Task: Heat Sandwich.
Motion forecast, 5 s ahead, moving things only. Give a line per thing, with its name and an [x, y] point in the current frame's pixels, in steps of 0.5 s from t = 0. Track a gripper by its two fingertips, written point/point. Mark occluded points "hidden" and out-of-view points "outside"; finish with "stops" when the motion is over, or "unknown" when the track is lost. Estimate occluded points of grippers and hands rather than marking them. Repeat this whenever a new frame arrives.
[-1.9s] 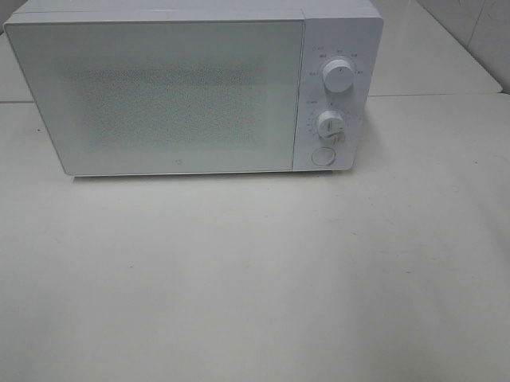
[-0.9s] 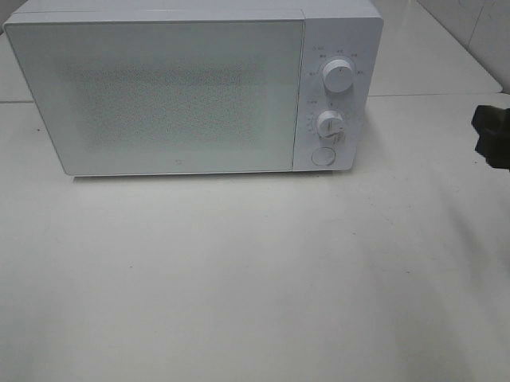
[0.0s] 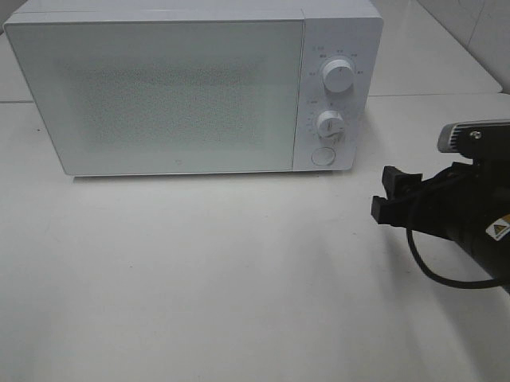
black robot gripper: [386, 169]/[394, 171] [339, 184]/[347, 185] [338, 181]/[346, 183] [354, 154]/[359, 160] [367, 177]/[367, 185] [356, 176]/[357, 183] [346, 174]/[347, 181] [337, 166]/[337, 173] [328, 159]/[328, 165] [320, 156]/[320, 162] [322, 154]/[322, 160]

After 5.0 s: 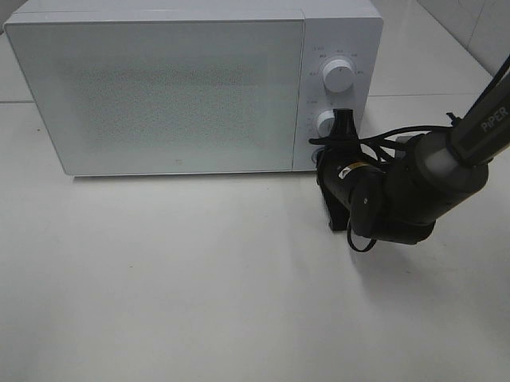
white microwave door: [167, 98] [167, 98] [140, 133] [111, 165] [90, 177] stops
black robot gripper: [322, 154]/[322, 160] [321, 152]/[321, 158] [321, 152]/[321, 158] [320, 152]/[320, 158] [321, 151]/[321, 157] [324, 156]/[324, 162] [332, 172]/[333, 180] [346, 192]/[348, 201] [360, 211]/[363, 221] [367, 216]/[370, 227] [373, 216]/[376, 230]

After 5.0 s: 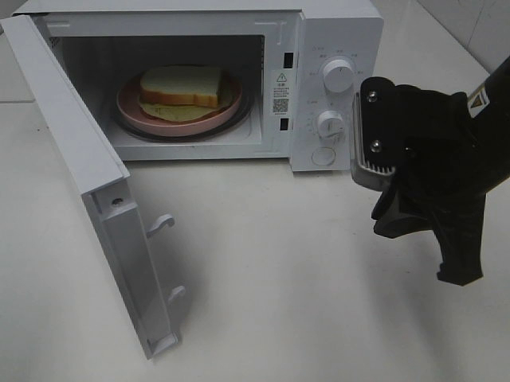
black robot gripper: [373, 216]/[376, 230] [375, 184]/[382, 258] [373, 173]/[385, 265] [326, 142]/[337, 227] [273, 109]/[282, 187] [236, 92]/[243, 164] [212, 87]/[218, 157] [199, 85]/[204, 152] [191, 85]/[195, 149] [183, 99]/[183, 152] [187, 122]/[188, 138]

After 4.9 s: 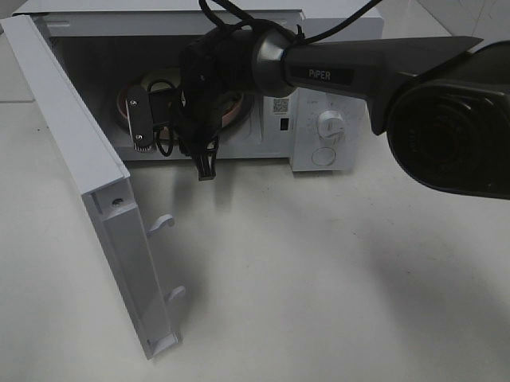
pink plate: [180, 102] [185, 104] [190, 107] [193, 118] [191, 122] [190, 116] [197, 123] [220, 147] [248, 163] [276, 172] [304, 177]
sandwich: [184, 93] [189, 95] [194, 99] [196, 109] [192, 112] [190, 104] [197, 111] [218, 135] [245, 151] [274, 158] [304, 162]
black robot gripper: [186, 122]/[186, 138] [191, 125]/[192, 138] [198, 129]/[199, 140] [207, 136]/[208, 147] [212, 136]/[214, 148] [220, 132]/[222, 143] [235, 140]/[237, 151] [265, 163]/[268, 174] [304, 177]/[307, 189] [341, 185]/[345, 197] [377, 189]/[382, 201]

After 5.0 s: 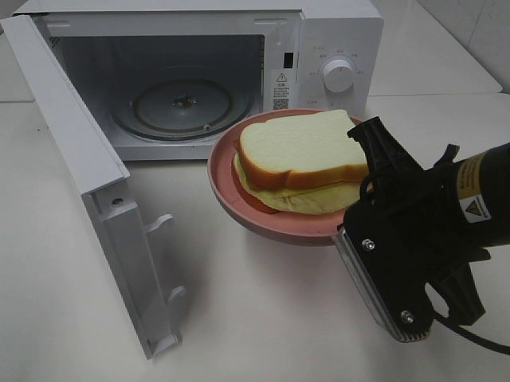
pink plate: [304, 177] [344, 166] [408, 152] [469, 155] [504, 175] [508, 187] [508, 197] [508, 209] [508, 223] [508, 241] [508, 251]
sandwich: [304, 162] [343, 152] [402, 136] [470, 142] hidden hidden hidden hidden hidden hidden hidden
black robot gripper: [377, 189]/[382, 201] [416, 177]/[420, 190] [466, 169]/[469, 182] [508, 175]/[508, 189] [508, 205]/[508, 217] [508, 218]/[508, 228] [508, 224]/[508, 234] [508, 226]/[508, 235] [508, 236]/[508, 245] [499, 258]/[494, 267] [492, 271]/[483, 282]

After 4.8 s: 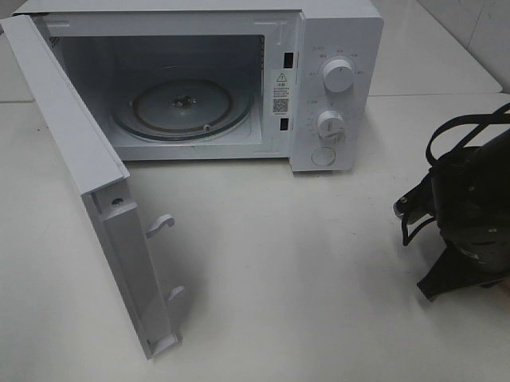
black robot gripper: [491, 271]/[485, 280] [494, 270]/[481, 286] [492, 250]/[461, 277] [490, 234]/[459, 263] [491, 227]/[471, 249] [508, 227]/[504, 247] [508, 218]/[505, 233] outside outside outside outside

